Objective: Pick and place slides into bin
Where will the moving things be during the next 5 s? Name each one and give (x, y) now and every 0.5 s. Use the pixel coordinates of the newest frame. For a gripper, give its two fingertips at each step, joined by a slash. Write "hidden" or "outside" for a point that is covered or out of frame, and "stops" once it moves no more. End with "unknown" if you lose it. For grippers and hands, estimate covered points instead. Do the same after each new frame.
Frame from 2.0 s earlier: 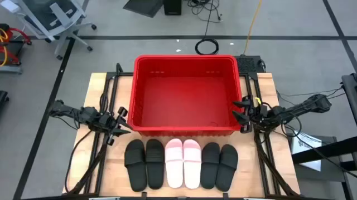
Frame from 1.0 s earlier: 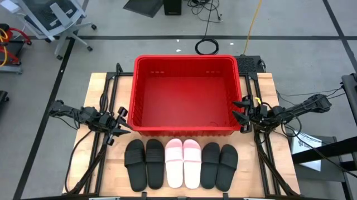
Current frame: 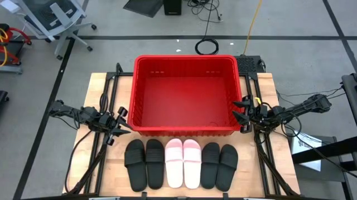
robot's left gripper: (132, 130)/(130, 133) (132, 130)/(130, 133) (132, 129)/(131, 132) (133, 122)/(132, 125) (128, 118)/(125, 121) (129, 108)/(127, 109) (122, 102)/(119, 102) (95, 84)/(91, 86) (75, 77)/(69, 82) (76, 81)/(70, 86) (59, 105)/(50, 112)
robot's right gripper: (230, 112)/(230, 104) (230, 112)/(230, 104) (230, 112)/(230, 104) (230, 112)/(230, 104) (238, 107)/(235, 102) (244, 103)/(239, 99) (246, 98)/(240, 96) (268, 92)/(258, 87) (286, 84)/(275, 75) (298, 90)/(283, 78) (317, 102)/(299, 87)

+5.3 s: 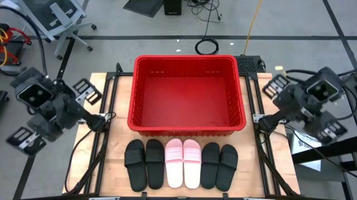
black slide sandal: (226, 168) (226, 168) (226, 168) (227, 166) (228, 165) (229, 164) (229, 164) (229, 161) (230, 157) (229, 163) (234, 176)
robot's left gripper: (59, 130)/(50, 137) (93, 164)/(86, 172) (118, 185)/(113, 192) (121, 189)/(117, 195) (131, 179)/(128, 185) (133, 183)/(129, 190) stops
robot's right gripper: (323, 127)/(302, 111) (273, 167)/(254, 152) (226, 194)/(217, 182) (234, 198)/(231, 187) (228, 175)/(229, 167) (225, 176)/(226, 167) (226, 167)/(228, 159) (229, 157)/(232, 150) (230, 152)/(232, 150) (230, 156)/(230, 156) (228, 167)/(228, 167)

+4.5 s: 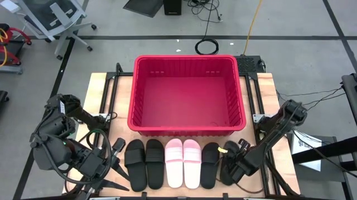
black slide sandal: (229, 163) (234, 176) (235, 184) (235, 161) (234, 137) (232, 101) (223, 63) (219, 40) (224, 40) (223, 58) (218, 73)
black slide sandal: (210, 166) (208, 171) (211, 175) stops
robot's left gripper: (132, 184)/(128, 191) (132, 184)/(128, 191) (132, 184)/(129, 191) (131, 185)/(127, 192) (129, 184)/(125, 191) (127, 182)/(123, 189) (133, 165)/(130, 172) (134, 159)/(132, 167) stops
robot's right gripper: (230, 156)/(230, 156) (228, 167)/(228, 167) (217, 175)/(217, 175) (219, 154)/(219, 154) (237, 121)/(237, 121) (243, 84)/(243, 84) (233, 39)/(233, 38) (227, 27)/(227, 27) (232, 26)/(232, 26) (224, 54)/(224, 54) (213, 68)/(213, 68)

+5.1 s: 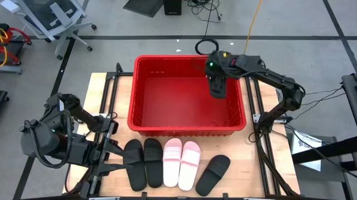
black slide sandal: (218, 76) (216, 85) (217, 87) (218, 89) (219, 91) stops
robot's left gripper: (134, 159)/(132, 167) (141, 148)/(140, 155) (146, 140)/(145, 147) (145, 138)/(145, 145) (146, 136)/(146, 143) (149, 132)/(149, 139) stops
robot's right gripper: (214, 71)/(214, 71) (211, 79)/(211, 79) (212, 83)/(212, 83) (213, 82)/(213, 82) (216, 83)/(216, 83) (217, 82)/(217, 81) (218, 83)/(219, 81) (218, 85)/(219, 80) (218, 86)/(220, 80) (217, 89)/(219, 84) (216, 90)/(218, 84)

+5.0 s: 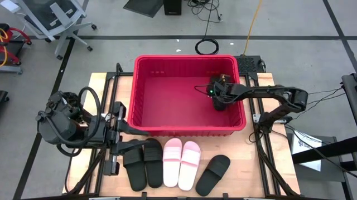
robot's left gripper: (149, 134)/(148, 141) (148, 135)/(147, 141) (145, 130)/(144, 137) (144, 130)/(144, 136) (146, 126)/(146, 132) (149, 121)/(148, 128) (149, 125)/(149, 132) (141, 142)/(140, 148) (135, 151)/(133, 158) stops
robot's right gripper: (216, 90)/(218, 84) (217, 89)/(221, 85) (211, 83)/(212, 78) (217, 113)/(210, 109) (230, 173)/(221, 171) (231, 183)/(222, 177) (210, 180)/(206, 172) (203, 178)/(203, 170) (206, 176)/(207, 169) (212, 175)/(214, 168) (215, 174)/(217, 167)

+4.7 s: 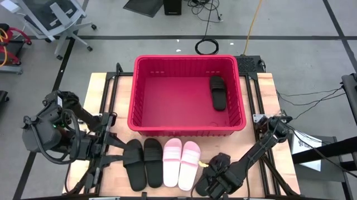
black slide sandal: (213, 175) (215, 172) (217, 170) (213, 170) (206, 169) (201, 163) (197, 167) (193, 166) (191, 146) (193, 126) (192, 117)
robot's left gripper: (135, 151)/(133, 158) (135, 151)/(133, 158) (135, 151)/(133, 158) (135, 151)/(133, 158) (135, 151)/(133, 158) (137, 149)/(135, 156) (139, 149)/(138, 155) (136, 159)/(134, 165) (139, 145)/(138, 153) (141, 118)/(142, 123) (145, 113)/(147, 119)
robot's right gripper: (214, 175)/(216, 168) (218, 171)/(220, 165) (221, 167)/(221, 166) (216, 166)/(216, 165) (212, 159)/(212, 159) (205, 150)/(205, 150) (188, 148)/(188, 148) (186, 157)/(186, 157) (185, 137)/(185, 137) (190, 112)/(190, 112) (188, 103)/(188, 103)

